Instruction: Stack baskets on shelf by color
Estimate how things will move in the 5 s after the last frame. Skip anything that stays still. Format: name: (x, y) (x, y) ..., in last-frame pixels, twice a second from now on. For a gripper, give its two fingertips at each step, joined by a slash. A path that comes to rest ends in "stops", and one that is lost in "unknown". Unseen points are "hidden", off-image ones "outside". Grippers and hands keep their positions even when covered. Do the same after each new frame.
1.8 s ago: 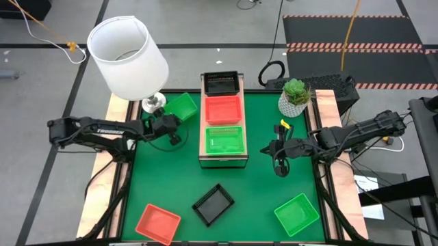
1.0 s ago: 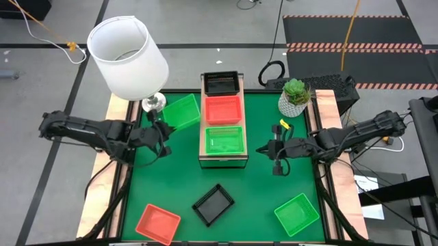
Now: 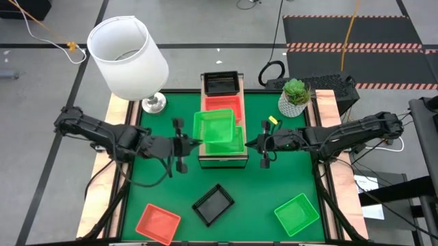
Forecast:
green plastic basket: (214, 126) (220, 128) (226, 130) (228, 131) (225, 134) (224, 135) (224, 137) stops
robot's left gripper: (203, 141)/(203, 142) (212, 148)/(212, 149) (214, 141)/(214, 142) (216, 145)/(216, 146) (214, 147)/(214, 148) (214, 147)/(214, 149) (214, 145)/(214, 151) (211, 145)/(212, 151) (210, 150)/(211, 157) (200, 151)/(201, 157) (195, 156)/(197, 162)
robot's right gripper: (244, 145)/(244, 145) (254, 143)/(254, 143) (259, 142)/(259, 142) (260, 142)/(260, 142) (260, 142)/(260, 142) (260, 142)/(260, 142) (260, 142)/(260, 142) (260, 143)/(260, 143) (247, 164)/(247, 163) (237, 191)/(236, 189) (231, 209)/(229, 202)

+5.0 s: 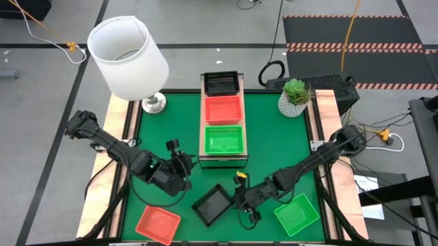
black plastic basket: (213, 204) (213, 204) (213, 203) (214, 197) (219, 176) (225, 128) (222, 90) (217, 69) (217, 66) (219, 74) (220, 79)
robot's left gripper: (196, 156)/(197, 162) (194, 161)/(196, 167) (194, 161)/(196, 167) (194, 161)/(196, 167) (192, 161)/(193, 167) stops
robot's right gripper: (231, 208)/(229, 201) (229, 212)/(226, 205) (228, 208)/(227, 206) (228, 209)/(228, 209) (237, 189)/(237, 188) (244, 140)/(244, 140) (238, 103)/(239, 103) (229, 76)/(229, 76) (230, 74)/(230, 74) (230, 82)/(230, 82) (230, 84)/(230, 83)

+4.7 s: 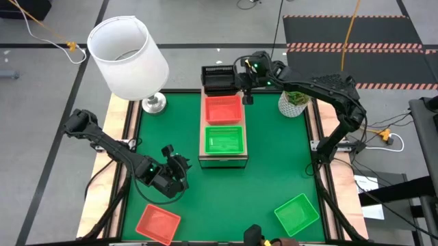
red plastic basket: (158, 223) (158, 223) (158, 223) (158, 223) (158, 223) (158, 223) (158, 223) (158, 223) (159, 221) (160, 214) (163, 203)
robot's left gripper: (189, 160)/(191, 165) (189, 160)/(191, 165) (189, 160)/(191, 165) (190, 160)/(192, 166) (187, 171)/(189, 177) (175, 197)/(175, 203) (156, 225)/(155, 231) (142, 232)/(141, 239) (143, 231)/(142, 237) (142, 231)/(140, 236) (150, 218)/(150, 219)
robot's right gripper: (230, 84)/(230, 83) (231, 84)/(231, 84) (232, 86)/(232, 84) (232, 86)/(232, 82) (234, 95)/(235, 86) (241, 134)/(241, 125) (249, 153)/(248, 144) (250, 157)/(250, 148) stops

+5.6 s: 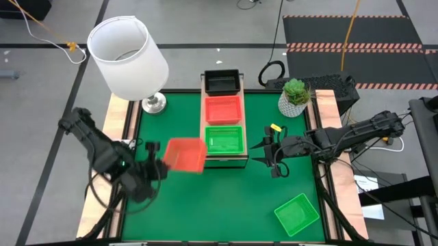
red plastic basket: (185, 155) (196, 113) (205, 109) (213, 105) (222, 100) (222, 104) (222, 106) stops
robot's left gripper: (170, 169)/(170, 169) (183, 127)/(183, 127) (194, 100)/(194, 100) (209, 105)/(209, 106) (210, 113)/(210, 114) (208, 113)/(209, 115) (211, 112)/(211, 114) (213, 112)/(213, 114) (212, 109)/(213, 114) (201, 114)/(201, 115) (200, 110)/(200, 111)

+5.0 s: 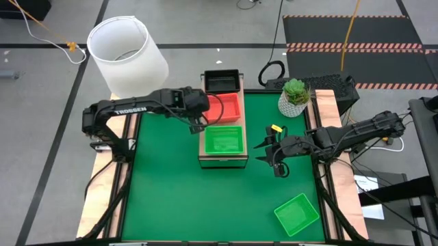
green plastic basket: (296, 214) (296, 214) (296, 214) (296, 214) (296, 214) (296, 214) (296, 214) (296, 214) (296, 214) (296, 211) (289, 199)
robot's left gripper: (199, 110)/(199, 111) (203, 107)/(204, 108) (205, 105)/(205, 105) (199, 100)/(200, 101) (195, 116)/(196, 117) (200, 140)/(201, 141) (203, 151)/(203, 153) (207, 153)/(207, 155) stops
robot's right gripper: (255, 157)/(253, 148) (255, 157)/(253, 148) (254, 156)/(253, 148) (254, 157)/(253, 148) (266, 175)/(265, 166) (290, 212)/(289, 203) (315, 234)/(313, 225) (315, 228)/(313, 219) (312, 225)/(311, 222) (311, 225)/(309, 219) (304, 219)/(304, 219)

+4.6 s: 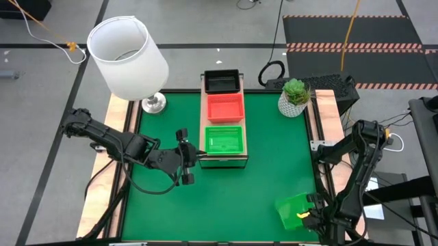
green plastic basket: (296, 210) (287, 195) (271, 176) (244, 152) (229, 130) (223, 132) (224, 133) (226, 135) stops
robot's left gripper: (207, 154)/(207, 155) (206, 154)/(207, 155) (200, 150)/(200, 151) (189, 144)/(189, 145) (181, 140)/(181, 141) (181, 140)/(181, 141) (181, 140)/(181, 142) stops
robot's right gripper: (310, 224)/(309, 221) (299, 215)/(299, 214) (282, 190)/(282, 190) (254, 169)/(254, 168) (241, 145)/(241, 145) (235, 145)/(235, 145) (234, 147)/(234, 146) (237, 147)/(237, 146) (236, 149)/(236, 146) (232, 152)/(233, 146) (235, 156)/(235, 149)

